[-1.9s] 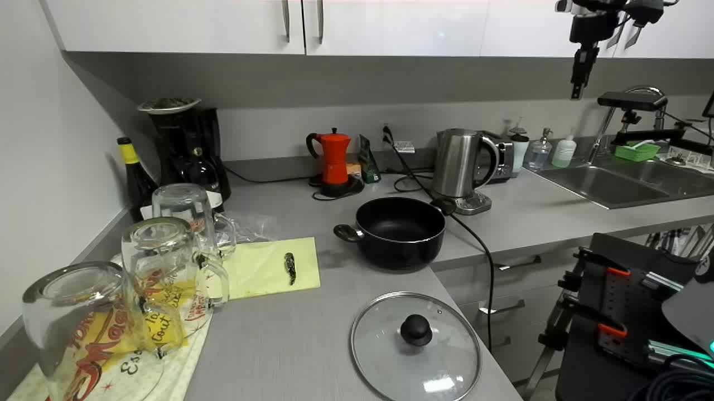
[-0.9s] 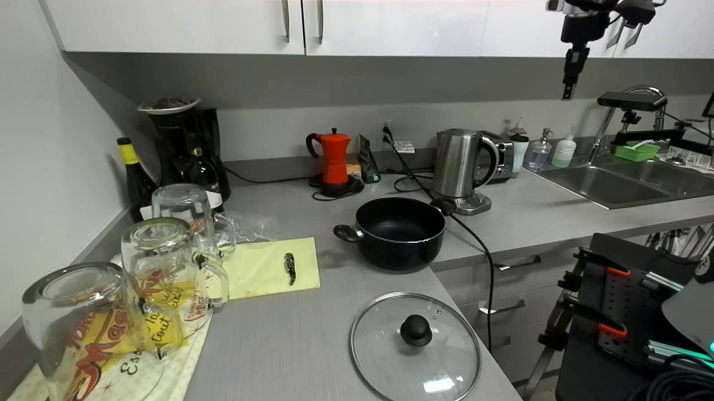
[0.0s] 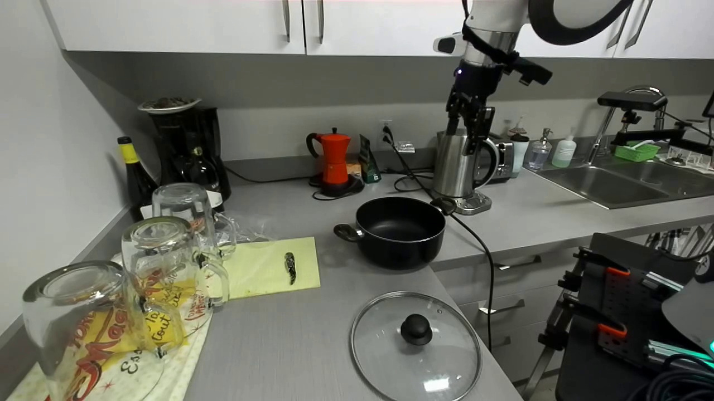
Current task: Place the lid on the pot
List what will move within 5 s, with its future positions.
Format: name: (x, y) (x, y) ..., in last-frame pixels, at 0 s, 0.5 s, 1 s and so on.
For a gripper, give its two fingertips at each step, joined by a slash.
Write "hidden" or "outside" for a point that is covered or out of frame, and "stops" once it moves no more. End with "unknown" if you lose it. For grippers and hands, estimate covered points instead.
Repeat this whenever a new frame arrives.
gripper: (450, 134)/(466, 153) (419, 182)/(447, 202) (404, 224)/(439, 242) (396, 254)/(432, 270) (396, 290)/(435, 304) (388, 303)/(429, 317) (385, 307)/(427, 321) (388, 311)/(430, 324) (397, 317)/(428, 327) (401, 320)/(424, 327) (404, 321)/(427, 328)

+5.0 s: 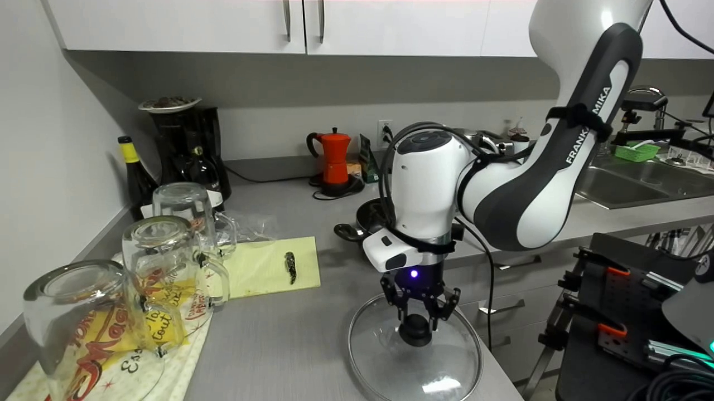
glass lid with black knob: (415, 349) (409, 308) (404, 268) (404, 226) (407, 197) (407, 192) (402, 202) (400, 210) stops
gripper: (404, 321)/(427, 328) (403, 299)/(428, 308) (398, 252)/(420, 262) (399, 201)/(416, 211) (408, 173)/(421, 182) (408, 172)/(417, 180) (401, 185)/(409, 193) (399, 194)/(407, 201) stops

